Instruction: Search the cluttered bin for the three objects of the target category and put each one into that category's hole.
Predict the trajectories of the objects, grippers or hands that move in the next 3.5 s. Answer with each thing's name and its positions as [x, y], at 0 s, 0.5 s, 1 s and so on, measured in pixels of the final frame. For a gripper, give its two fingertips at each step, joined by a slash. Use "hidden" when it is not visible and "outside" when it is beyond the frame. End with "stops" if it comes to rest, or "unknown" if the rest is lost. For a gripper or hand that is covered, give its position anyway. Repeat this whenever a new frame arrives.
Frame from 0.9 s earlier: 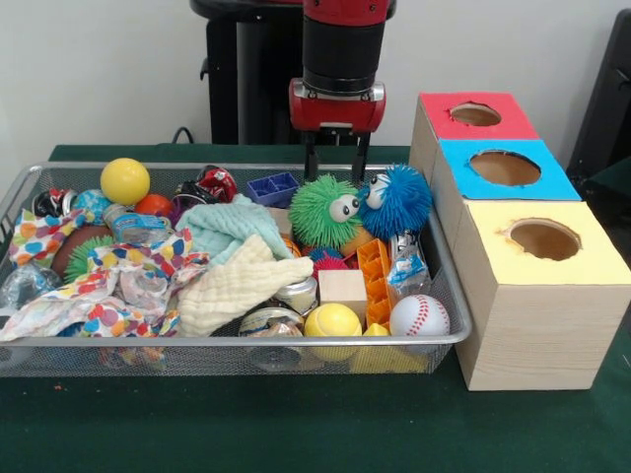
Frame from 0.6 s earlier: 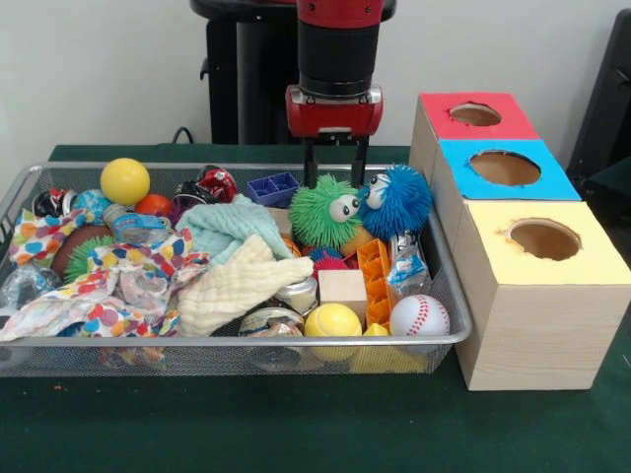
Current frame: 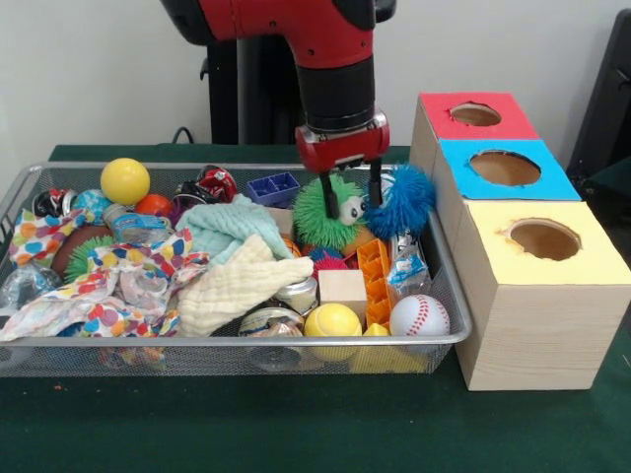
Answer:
green spiky toy with eyes: [328, 212] [337, 216] [333, 218] [328, 219] [325, 220] [319, 212] [316, 204] [320, 204]
blue spiky toy with eyes: [399, 201] [403, 202] [402, 204] [398, 206] [395, 208] [392, 210] stops
small pink spiky ball: [329, 273] [329, 273] [329, 273] [328, 273] [326, 274] [322, 258] [313, 240] [320, 260]
gripper: [369, 209]/[339, 218] [385, 219]/[355, 230] [380, 234]/[350, 245] [366, 247]/[339, 258] [359, 252]/[332, 263] [350, 246]/[321, 255] [344, 230]/[313, 238] [332, 231]/[332, 231]

